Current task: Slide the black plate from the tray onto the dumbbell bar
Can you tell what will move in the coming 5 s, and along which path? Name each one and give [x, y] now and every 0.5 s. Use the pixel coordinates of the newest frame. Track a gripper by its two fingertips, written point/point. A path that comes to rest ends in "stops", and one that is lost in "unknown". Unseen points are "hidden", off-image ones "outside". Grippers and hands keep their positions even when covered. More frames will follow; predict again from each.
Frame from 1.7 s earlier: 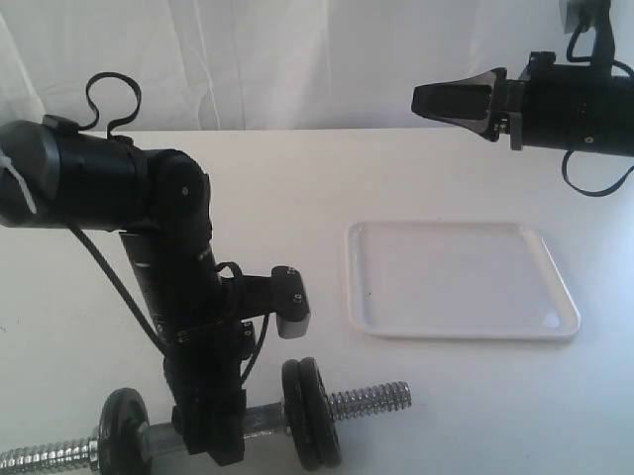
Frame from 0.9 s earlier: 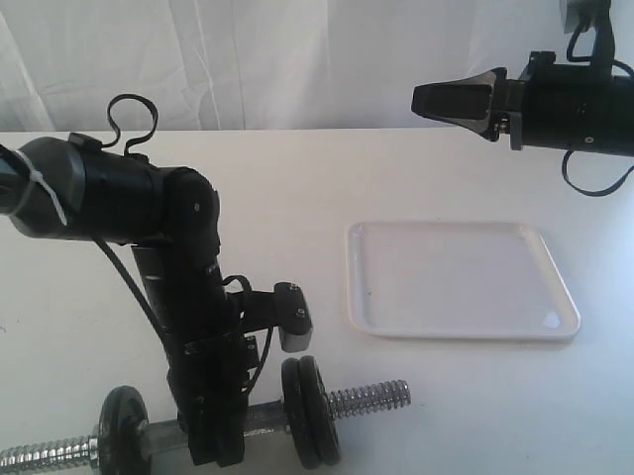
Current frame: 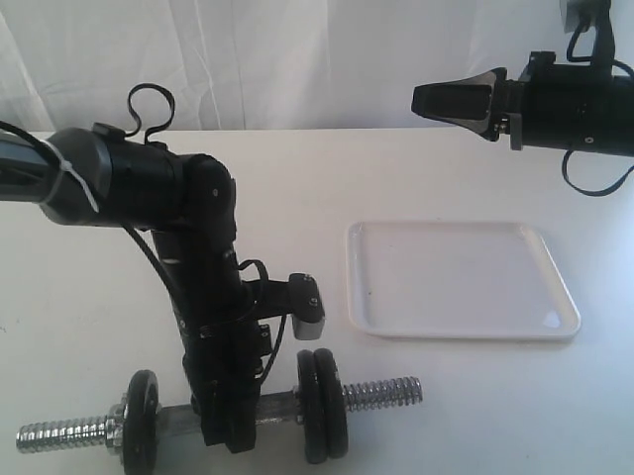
chrome dumbbell with black plates: [230, 415] [246, 401] [300, 400] [354, 399] [400, 396] [433, 388] [434, 386] stops
robot's left gripper: [243, 421]/[246, 451] [258, 406]/[261, 436] [319, 394]/[323, 427] [372, 390]/[380, 424] [410, 394]/[420, 430] [447, 383]/[458, 417] [448, 381]/[460, 414] [448, 384]/[460, 417] [451, 381]/[464, 414] [449, 381]/[461, 414] [445, 382]/[458, 414]

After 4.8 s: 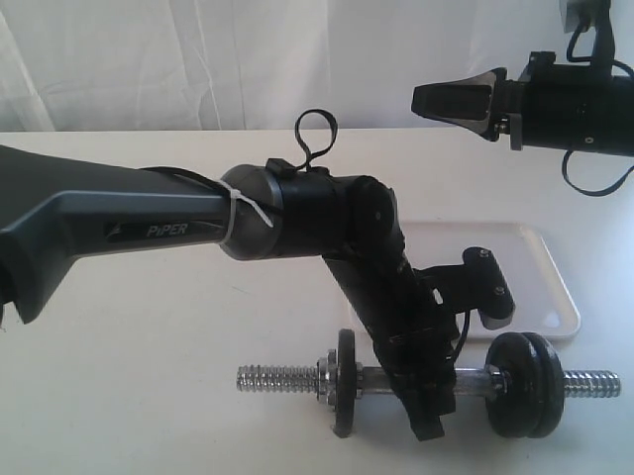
chrome dumbbell with black plates: [436, 384] [433, 381] [432, 381] [432, 380] [431, 377] [430, 374] [429, 369] [426, 361] [424, 349] [422, 344] [422, 342]
robot's left gripper: [446, 382]/[457, 416] [444, 381]/[458, 414] [441, 380]/[455, 413] [441, 379]/[454, 412] [451, 355]/[470, 398] [432, 351]/[450, 400] [296, 253]/[298, 256] [73, 210]/[78, 213] outside outside outside

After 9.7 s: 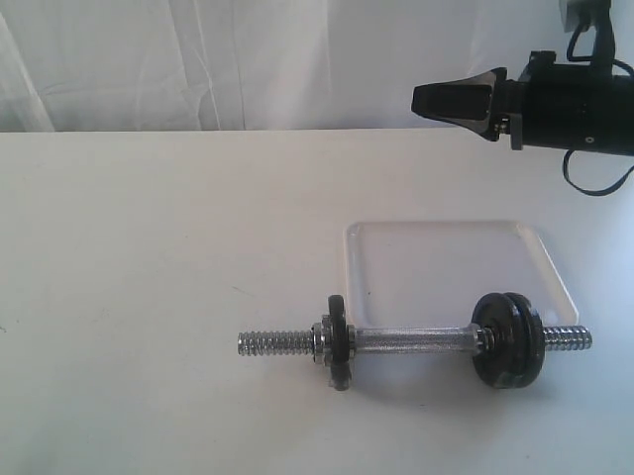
robot's right gripper: [412, 98]/[412, 98] outside outside outside outside outside outside outside outside outside outside

